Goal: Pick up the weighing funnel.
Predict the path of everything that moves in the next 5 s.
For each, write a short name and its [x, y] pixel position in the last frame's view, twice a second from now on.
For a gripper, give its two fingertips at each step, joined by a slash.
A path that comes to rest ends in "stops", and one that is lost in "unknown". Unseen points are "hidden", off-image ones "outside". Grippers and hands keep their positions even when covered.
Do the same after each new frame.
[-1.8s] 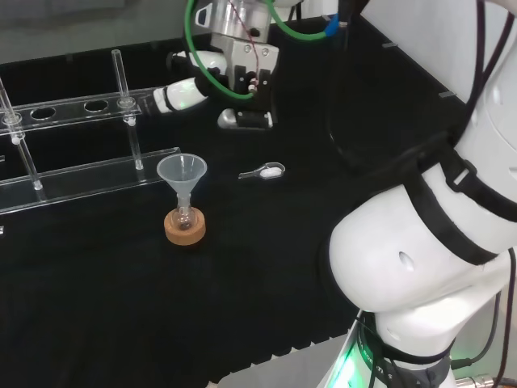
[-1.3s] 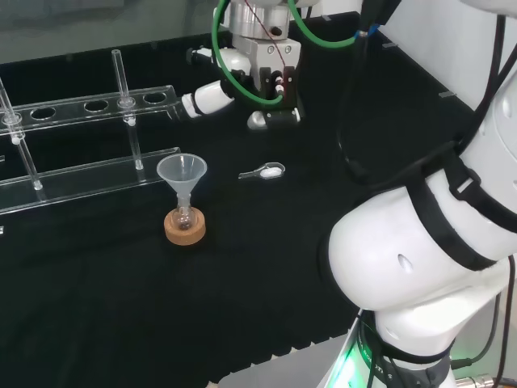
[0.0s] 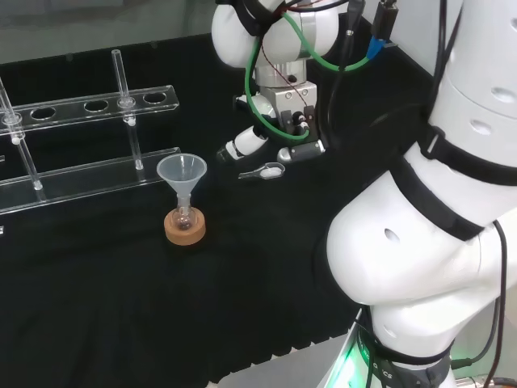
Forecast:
robot gripper: [220, 157]/[235, 103] [230, 161]/[246, 108] [237, 169]/[251, 117] [236, 180]/[247, 128] [239, 188]/[244, 137] [244, 191]/[247, 143] [249, 189]/[254, 146] [254, 188]/[259, 150] [254, 192]/[259, 155] [255, 194]/[259, 159] [256, 193]/[261, 161]

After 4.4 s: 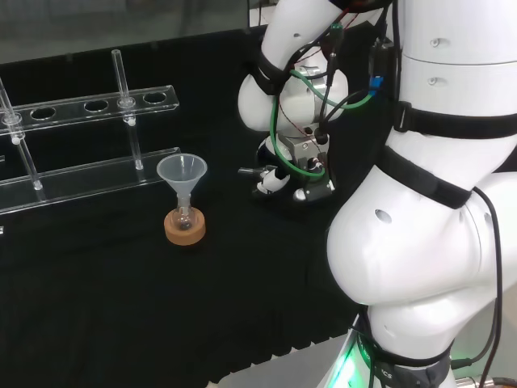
robot gripper: [254, 194]/[258, 158] [255, 193]/[261, 160] [256, 192]/[263, 162] [257, 191]/[265, 164] [255, 193]/[265, 166] stops

